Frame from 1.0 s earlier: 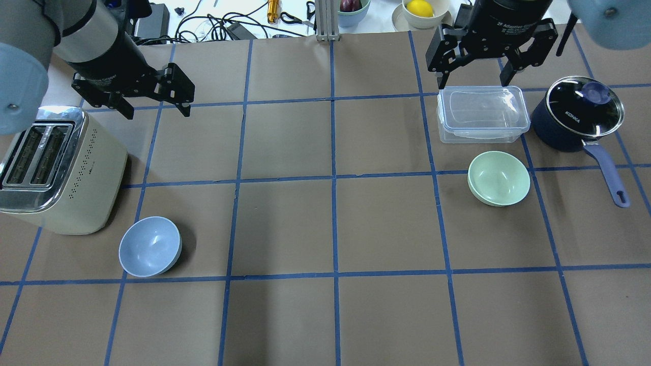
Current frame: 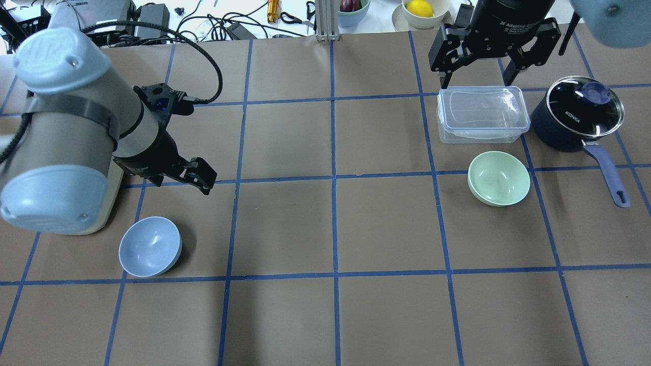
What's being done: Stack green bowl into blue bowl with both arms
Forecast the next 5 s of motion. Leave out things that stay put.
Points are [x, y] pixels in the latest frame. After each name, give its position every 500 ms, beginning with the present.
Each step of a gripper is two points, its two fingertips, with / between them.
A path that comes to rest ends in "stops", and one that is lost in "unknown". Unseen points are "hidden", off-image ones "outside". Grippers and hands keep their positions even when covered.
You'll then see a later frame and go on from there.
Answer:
blue bowl: [151, 246] [151, 246] [151, 246] [151, 248] [151, 250] [155, 237] [194, 203] [263, 176] [311, 169] [328, 167] [324, 166]
green bowl: [498, 178] [498, 178] [498, 178] [498, 178] [498, 178] [498, 178] [498, 178] [498, 178] [496, 182] [480, 149] [417, 132]
robot's left gripper: [162, 182]/[206, 189] [176, 228]/[216, 236] [145, 254]/[185, 259] [161, 255]/[189, 259] [173, 257]/[188, 260] [180, 243]/[181, 243] [220, 200]/[222, 200] [292, 164]/[294, 163] [335, 161]/[337, 161] [331, 141]/[348, 137] [243, 85]/[286, 84]
robot's right gripper: [445, 84]/[503, 82] [447, 82]/[505, 80] [445, 75]/[504, 73] [442, 88]/[497, 85] [472, 125]/[524, 124] [503, 160]/[547, 159] [509, 188]/[547, 186] [512, 191]/[536, 192] [521, 184]/[523, 185] [515, 153]/[516, 154] [445, 142]/[446, 142]

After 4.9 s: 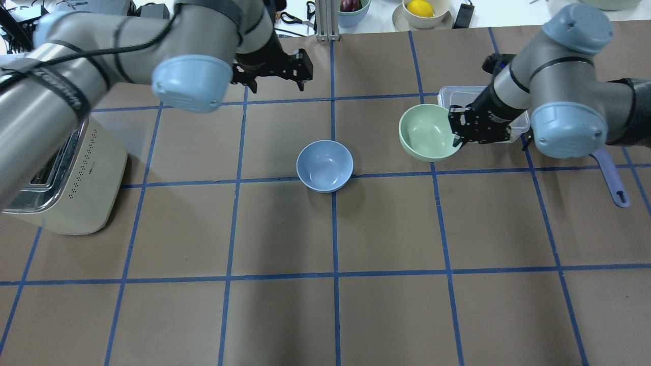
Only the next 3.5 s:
green bowl: [429, 132] [349, 132] [318, 150] [321, 155] [323, 161] stops
robot's left gripper: [259, 90]/[300, 88] [162, 88]/[209, 88] [148, 99]/[197, 99] [147, 99]/[195, 99] [148, 101]/[196, 101] [150, 105]/[198, 105] stops
robot's right gripper: [458, 143]/[459, 144] [371, 146]/[373, 147] [346, 163]/[347, 164] [338, 166]/[352, 173] [338, 138]/[373, 154] [349, 98]/[395, 110] [410, 106]/[467, 109] [453, 120]/[511, 121]

